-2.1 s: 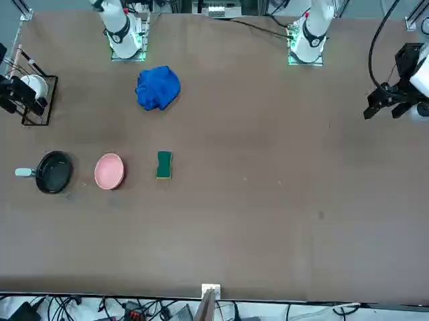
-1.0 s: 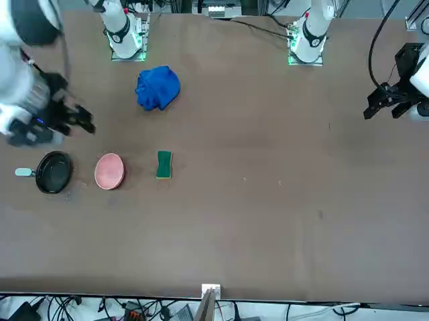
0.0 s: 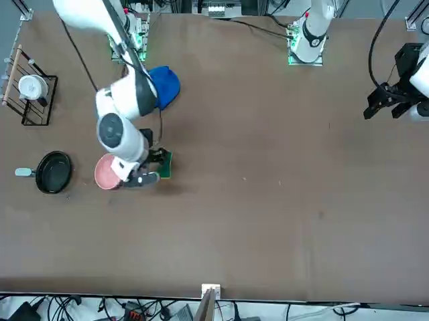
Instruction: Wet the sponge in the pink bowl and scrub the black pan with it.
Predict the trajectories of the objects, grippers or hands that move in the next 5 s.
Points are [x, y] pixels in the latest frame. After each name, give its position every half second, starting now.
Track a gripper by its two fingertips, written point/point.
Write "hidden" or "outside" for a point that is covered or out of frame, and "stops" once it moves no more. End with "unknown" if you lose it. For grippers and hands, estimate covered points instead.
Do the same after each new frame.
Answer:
green and yellow sponge: [164, 165] [164, 165] [164, 165] [164, 165] [163, 166] [143, 170] [117, 171] [110, 168] stops
left gripper: [167, 159]/[149, 160] [173, 160]/[155, 162] [174, 160]/[157, 163] [173, 160]/[159, 163] [170, 160]/[162, 162] [150, 164]/[142, 166] [122, 165]/[117, 168] [116, 165]/[112, 167] [114, 165]/[110, 167] [116, 166]/[112, 168] [117, 167]/[113, 169]

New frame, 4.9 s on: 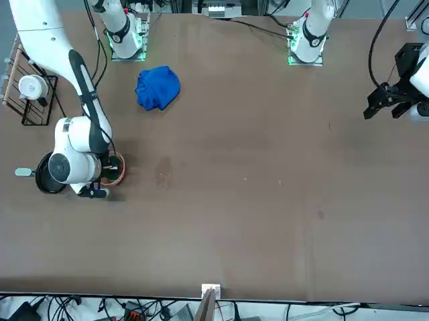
green and yellow sponge: [112, 169] [110, 169] [104, 167] [84, 167] [65, 167] [56, 166] [47, 165] [45, 173] [52, 174] [52, 167] [44, 169]
left gripper: [117, 167]/[113, 169] [115, 166]/[111, 168] [108, 163]/[104, 166] [87, 160]/[84, 164] [67, 160]/[65, 164] [59, 160]/[57, 164] [50, 159]/[48, 163] [49, 167]/[47, 171] [54, 168]/[53, 172] [54, 161]/[53, 165] [45, 163]/[45, 167]

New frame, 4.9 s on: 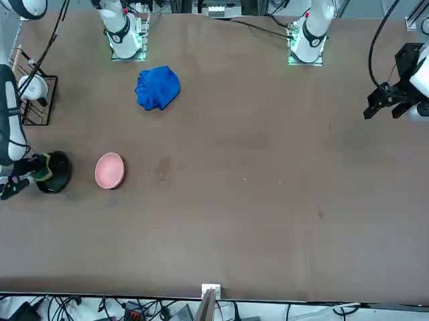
green and yellow sponge: [43, 167] [47, 175] [53, 176] [53, 171] [46, 168] [45, 175] [54, 175] [51, 166] [57, 168] [93, 172] [127, 173]
left gripper: [45, 160]/[44, 165] [47, 169]/[46, 173] [53, 171]/[51, 175] [54, 165]/[52, 169] [47, 162]/[46, 166] [47, 169]/[46, 173] [58, 168]/[57, 172] [54, 160]/[52, 164] [59, 161]/[58, 165] [96, 164]/[93, 168] [132, 165]/[128, 169]

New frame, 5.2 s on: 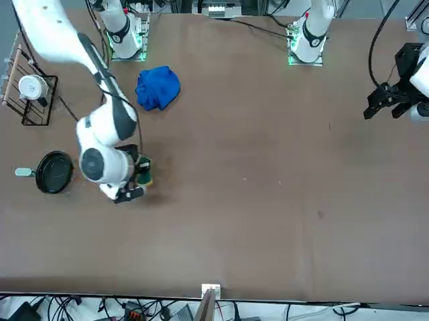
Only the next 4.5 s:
green and yellow sponge: [144, 172] [156, 170] [160, 168] stops
left gripper: [149, 165]/[145, 168] [162, 164]/[157, 167] [166, 163]/[161, 166] [169, 163]/[160, 165] [166, 166]/[149, 166] [141, 167]/[123, 168] [95, 160]/[74, 160] [74, 144]/[50, 144] [61, 124]/[34, 124] [51, 110]/[22, 109]

